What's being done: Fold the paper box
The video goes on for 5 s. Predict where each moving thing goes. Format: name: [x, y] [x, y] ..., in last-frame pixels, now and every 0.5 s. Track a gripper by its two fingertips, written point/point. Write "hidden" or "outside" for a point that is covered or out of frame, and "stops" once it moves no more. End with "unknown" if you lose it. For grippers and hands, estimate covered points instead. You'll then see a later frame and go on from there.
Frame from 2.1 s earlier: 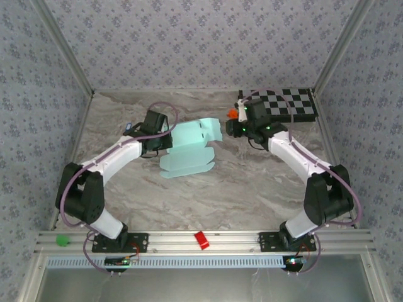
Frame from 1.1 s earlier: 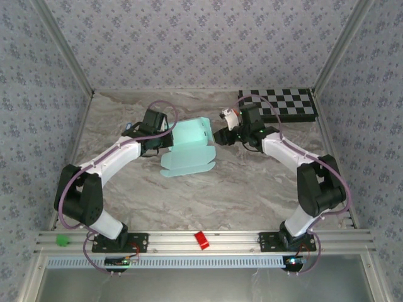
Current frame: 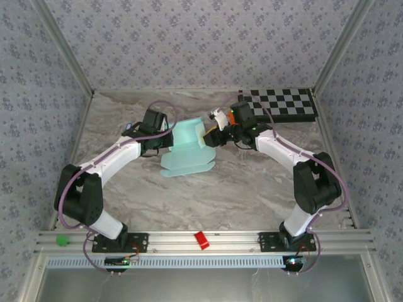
mint green paper box: [187, 148] [188, 148] [188, 147] [189, 147] [189, 146] [190, 145] [194, 144] [196, 143] [198, 142] [197, 143] [194, 145]
robot's right gripper: [203, 139]/[208, 134] [201, 139]/[206, 135] [199, 138]/[205, 133] [198, 138]/[205, 134] [200, 137]/[205, 133] [203, 133]/[207, 131] [206, 132]/[209, 131] [210, 131]/[214, 129] [211, 129]/[215, 127] [211, 128]/[214, 127] [208, 135]/[213, 132]

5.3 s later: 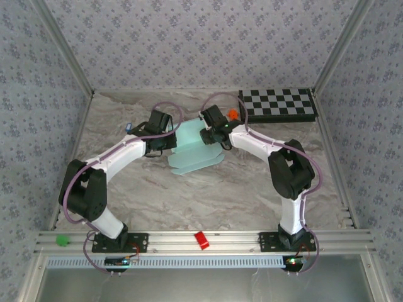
mint green paper box: [193, 146] [192, 145] [191, 143] [191, 140] [190, 140] [190, 139] [189, 138] [190, 139] [193, 138] [199, 137] [202, 138]
robot's left gripper: [170, 141]/[171, 141] [170, 143]/[171, 143] [168, 142]/[169, 142] [167, 143]/[168, 142] [168, 148]/[169, 147] [169, 152]/[170, 151] [169, 153]/[170, 152] [170, 153]/[170, 152] [171, 155]/[174, 151] [169, 160]/[180, 146] [158, 151]/[173, 140]
robot's right gripper: [207, 135]/[214, 132] [204, 135]/[213, 131] [202, 133]/[212, 129] [221, 127]/[232, 125] [229, 130]/[240, 132] [211, 137]/[220, 141] [204, 141]/[212, 144] [205, 141]/[206, 142] [209, 142]/[210, 142] [214, 139]/[214, 139] [219, 135]/[220, 135]

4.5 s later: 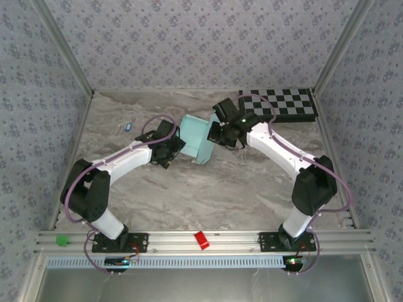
mint green paper box: [199, 137] [202, 138] [204, 143] [205, 148] [207, 154] [207, 153] stops
robot's left gripper: [169, 160]/[180, 146] [158, 151]/[173, 140] [149, 147]/[165, 142] [153, 151]/[167, 147] [160, 160]/[170, 156] [168, 159]/[176, 155] [175, 161]/[179, 159] [182, 162]/[184, 161] [180, 165]/[184, 163] [168, 152]/[179, 152] [178, 146]/[186, 152]
robot's right gripper: [214, 139]/[215, 139] [219, 135]/[220, 135] [220, 138]/[220, 138] [211, 143]/[211, 143] [209, 140]/[210, 136] [205, 132]/[209, 122] [247, 145]/[260, 142] [238, 160]/[248, 162] [230, 146]/[238, 147] [226, 139]/[234, 139] [225, 142]/[233, 142]

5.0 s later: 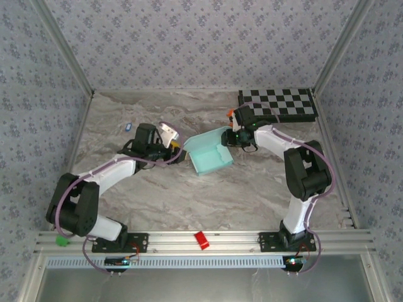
robot's left gripper: [178, 146]/[186, 152] [184, 145]/[187, 147] [187, 143]/[187, 143] stops
robot's right gripper: [225, 142]/[233, 142] [224, 143]/[232, 143] [224, 145]/[233, 146] [227, 144]/[237, 145] [226, 148]/[234, 150] [223, 150]/[232, 152] [223, 154]/[230, 155] [225, 154]/[229, 154] stops

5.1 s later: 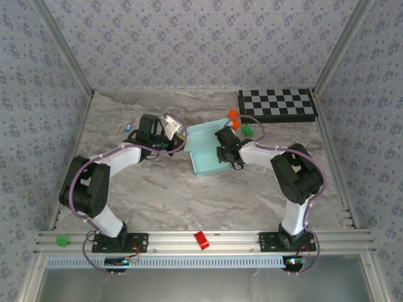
robot's left gripper: [186, 142]/[186, 142] [186, 142]/[186, 142] [186, 143]/[186, 143] [185, 143]/[185, 143] [185, 143]/[185, 143] [185, 143]/[185, 143] [186, 143]/[186, 143] [182, 137]/[188, 143] [170, 127]/[181, 136] [127, 121]/[144, 119] [118, 122]/[127, 120]
robot's right gripper: [226, 154]/[228, 154] [226, 154]/[229, 154] [227, 154]/[229, 154] [227, 154]/[229, 154] [227, 154]/[229, 153] [226, 156]/[229, 155] [223, 158]/[232, 157] [221, 157]/[232, 157] [216, 157]/[226, 157] [219, 154]/[230, 155] [236, 152]/[247, 153]

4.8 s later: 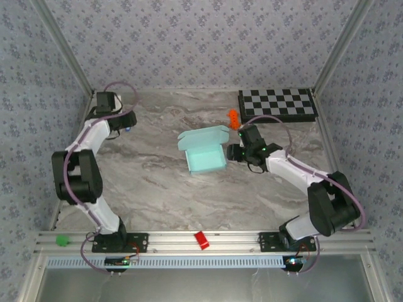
small blue and white piece: [128, 127] [128, 127] [128, 127] [128, 127] [129, 127] [130, 127] [132, 131] [140, 138] [155, 147] [171, 151] [183, 155]
robot's left gripper: [119, 122]/[131, 119] [119, 121]/[125, 119] [123, 119]/[129, 116] [126, 123]/[130, 120] [129, 122]/[130, 122] [129, 122]/[129, 122] [128, 122]/[128, 122] [136, 132]/[136, 132] [149, 139]/[149, 139] [169, 145]/[169, 145] [188, 147]/[188, 147]
robot's right gripper: [231, 152]/[241, 153] [239, 155]/[250, 156] [239, 157]/[250, 158] [239, 159]/[250, 159] [239, 161]/[250, 161] [239, 161]/[250, 162] [239, 163]/[249, 163] [239, 161]/[246, 162] [227, 161]/[233, 163] [219, 162]/[226, 163] [231, 160]/[238, 161]

